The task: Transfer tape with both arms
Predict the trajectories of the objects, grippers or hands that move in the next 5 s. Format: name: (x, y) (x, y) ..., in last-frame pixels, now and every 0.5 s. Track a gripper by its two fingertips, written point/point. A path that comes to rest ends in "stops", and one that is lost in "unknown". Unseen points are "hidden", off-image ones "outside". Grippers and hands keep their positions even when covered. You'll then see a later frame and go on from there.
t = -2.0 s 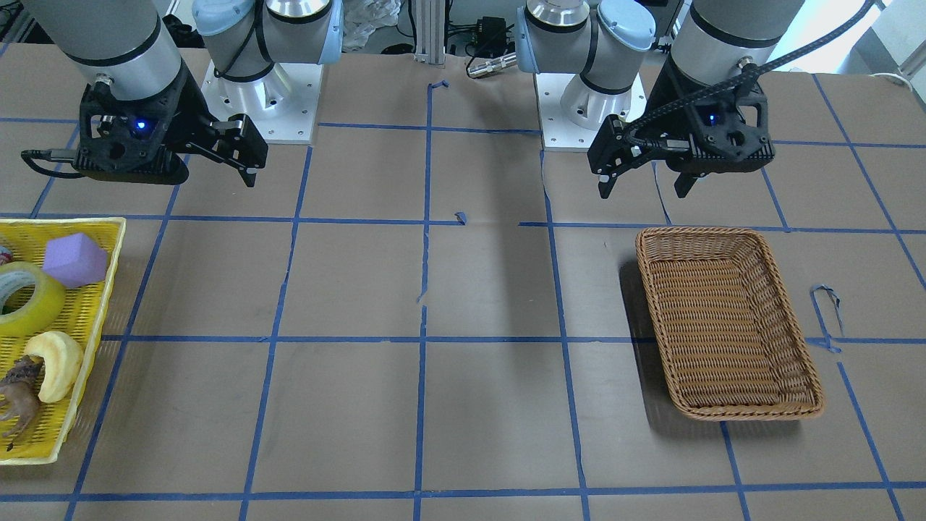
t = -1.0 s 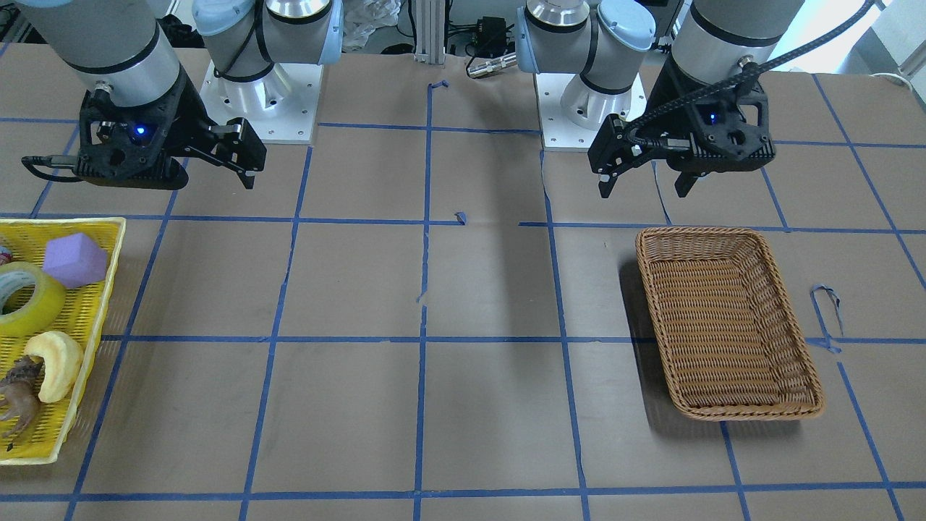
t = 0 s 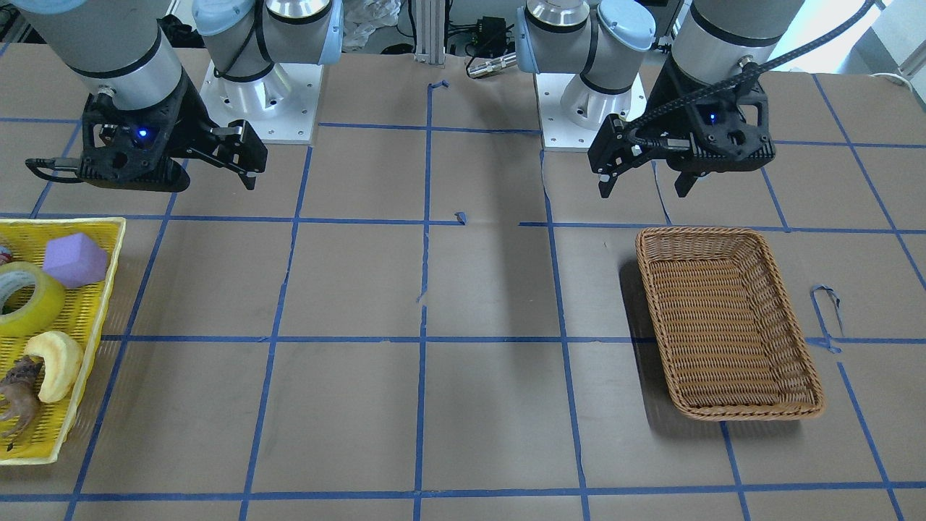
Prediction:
yellow tape roll: (26, 300) (26, 300) (26, 300) (26, 300) (26, 300) (26, 300) (26, 300) (26, 300) (10, 286) (6, 292) (26, 316)
robot's right gripper: (250, 183)/(177, 179) (248, 186)/(175, 181) (174, 204)/(102, 197) (68, 229)/(8, 216) (55, 257)/outside (59, 277)/outside (64, 289)/(8, 281) (55, 290)/(29, 286) (38, 288)/(24, 286) (14, 286)/outside (46, 307)/(28, 306)

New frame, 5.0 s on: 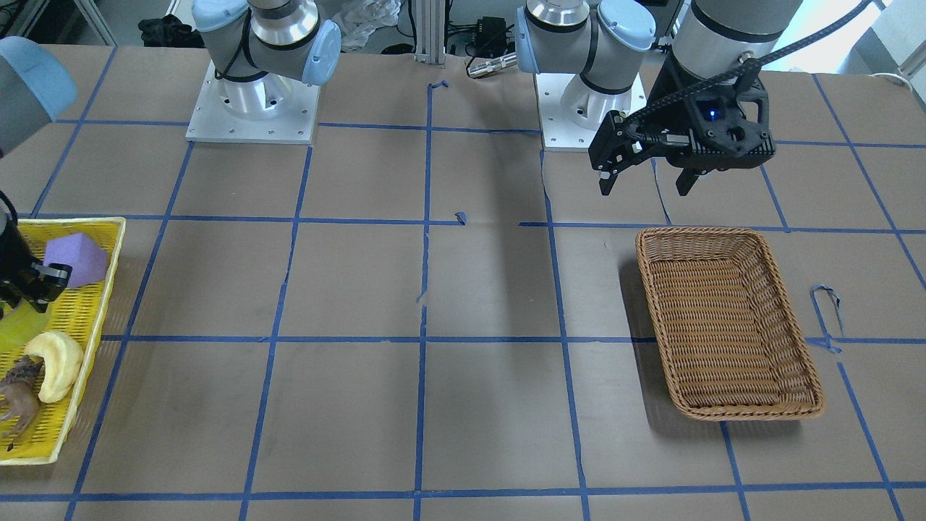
yellow tape roll: (13, 316) (164, 322) (314, 328) (376, 332) (406, 334) (422, 336) (422, 336) (422, 336) (422, 336) (422, 336) (447, 338)
robot's left gripper: (677, 190)/(607, 190) (671, 189)/(601, 188) (668, 189)/(599, 187) (670, 189)/(601, 187) (670, 190)/(601, 188) (665, 192)/(598, 191) (650, 209)/(585, 213) (573, 279)/(516, 287) (498, 310)/(445, 313) (485, 325)/(435, 328) (465, 333)/(451, 334)
robot's right gripper: (39, 305)/(21, 304) (190, 317)/(174, 314) (350, 324)/(337, 320) (439, 335)/(428, 330) (447, 339)/(437, 333) (459, 342)/(430, 328) (436, 332)/(382, 309) (318, 286)/(253, 273) (249, 253)/(175, 253) (220, 251)/(141, 248) (220, 249)/(141, 244)

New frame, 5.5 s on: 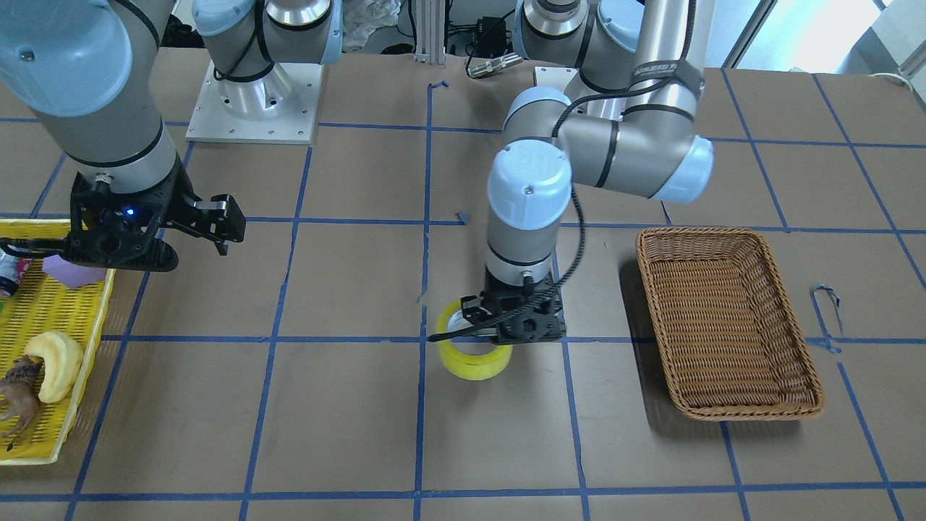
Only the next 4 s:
yellow tape roll: (475, 342) (556, 337) (638, 332) (707, 328) stops
robot's left gripper: (510, 335)/(496, 336) (664, 331)/(650, 331) (749, 334)/(737, 333) (739, 332)/(726, 330) (794, 315)/(745, 308) (773, 279)/(706, 267) (671, 229)/(598, 224) (621, 203)/(550, 205) (620, 204)/(549, 205)
robot's right gripper: (222, 247)/(143, 241) (221, 250)/(143, 243) (257, 239)/(180, 236) (278, 219)/(202, 219) (277, 216)/(203, 214) (266, 212)/(191, 210) stops

